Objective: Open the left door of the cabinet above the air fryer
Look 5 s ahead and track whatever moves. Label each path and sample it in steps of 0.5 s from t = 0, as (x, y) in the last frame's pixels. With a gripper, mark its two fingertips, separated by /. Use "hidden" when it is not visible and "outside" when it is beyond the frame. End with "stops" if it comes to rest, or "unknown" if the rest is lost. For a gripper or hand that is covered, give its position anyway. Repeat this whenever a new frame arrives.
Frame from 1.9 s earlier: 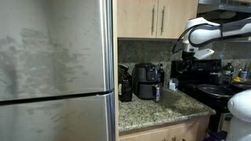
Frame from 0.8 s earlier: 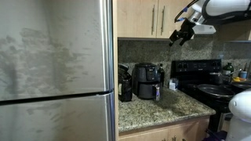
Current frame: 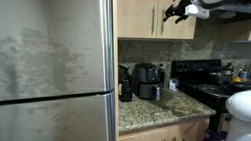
gripper: (176, 22)/(165, 20) (168, 26)/(158, 23) (164, 26)/(154, 23) (159, 26)/(149, 24) (158, 25)/(149, 24) (154, 25)/(151, 24) (154, 24)/(152, 24) (155, 24)/(154, 23) (157, 21)/(157, 20) (162, 26)/(162, 24) (167, 26)/(164, 20)

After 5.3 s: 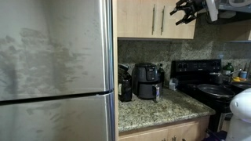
gripper: (176, 24)/(171, 15) (171, 21)/(165, 12) (165, 12)/(159, 4) (158, 19)/(153, 13) (156, 23)/(150, 20) (156, 26)/(150, 23) (154, 26)/(148, 22) (153, 25)/(149, 23) (153, 25)/(151, 24) (153, 24)/(152, 24) (155, 22)/(155, 21)

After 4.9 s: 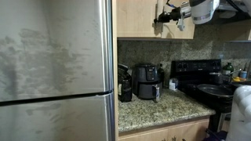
light wooden cabinet door: (140, 18) (141, 18) (140, 18) (139, 17) (137, 17) (137, 17) (138, 17) (138, 17) (137, 17) (138, 17) (132, 17)
gripper: (155, 22)/(154, 21) (157, 19)/(156, 19) (158, 16)/(157, 15) (146, 6)/(146, 4) (137, 19)/(138, 16) (150, 23)/(152, 18) (162, 26)/(159, 22) (195, 18)/(191, 14) (171, 19)/(165, 15) (155, 25)/(149, 20) (144, 25)/(143, 18)

